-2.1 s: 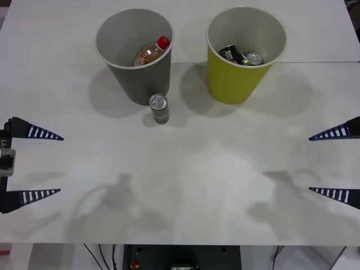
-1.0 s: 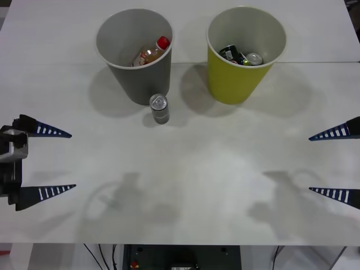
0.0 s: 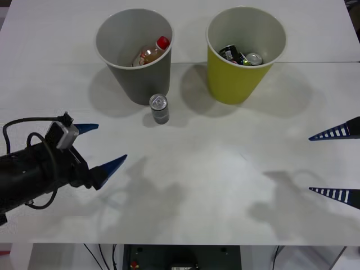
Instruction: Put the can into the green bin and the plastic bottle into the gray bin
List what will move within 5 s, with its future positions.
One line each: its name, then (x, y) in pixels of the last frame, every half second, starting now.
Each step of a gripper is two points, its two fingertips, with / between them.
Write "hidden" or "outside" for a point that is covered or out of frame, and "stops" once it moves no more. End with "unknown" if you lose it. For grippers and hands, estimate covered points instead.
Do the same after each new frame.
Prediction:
robot's left gripper: (124, 156)/(98, 128) (138, 144)/(109, 122) (148, 140)/(117, 122) (163, 132)/(131, 121) (172, 127)/(140, 119) (176, 122)/(144, 117) (175, 115)/(143, 111) (175, 110)/(144, 107) (174, 108)/(146, 105) (163, 106)/(158, 106) (163, 112)/(161, 112)

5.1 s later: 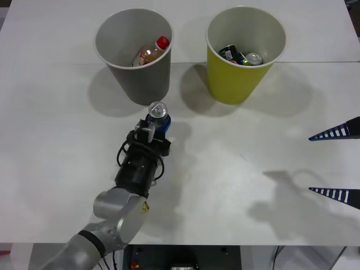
silver and black can: (159, 116) (147, 130) (131, 136) (127, 128) (145, 102) (172, 66) (205, 27) (241, 5) (240, 21) (231, 46) (230, 48)
robot's left gripper: (161, 115)/(159, 114) (150, 132)/(148, 131) (133, 139)/(131, 138) (129, 136)/(128, 135) (141, 105)/(140, 104) (173, 70)/(171, 68) (206, 27)/(205, 25) outside outside (252, 7)/outside (203, 20)/outside

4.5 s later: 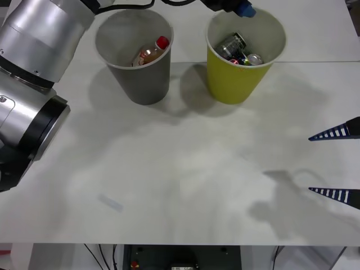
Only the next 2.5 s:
robot's left gripper: (249, 6)/outside (200, 23)/outside (153, 72)/(136, 29) (120, 119)/(111, 73) (88, 156)/(87, 108) (70, 177)/(71, 128)

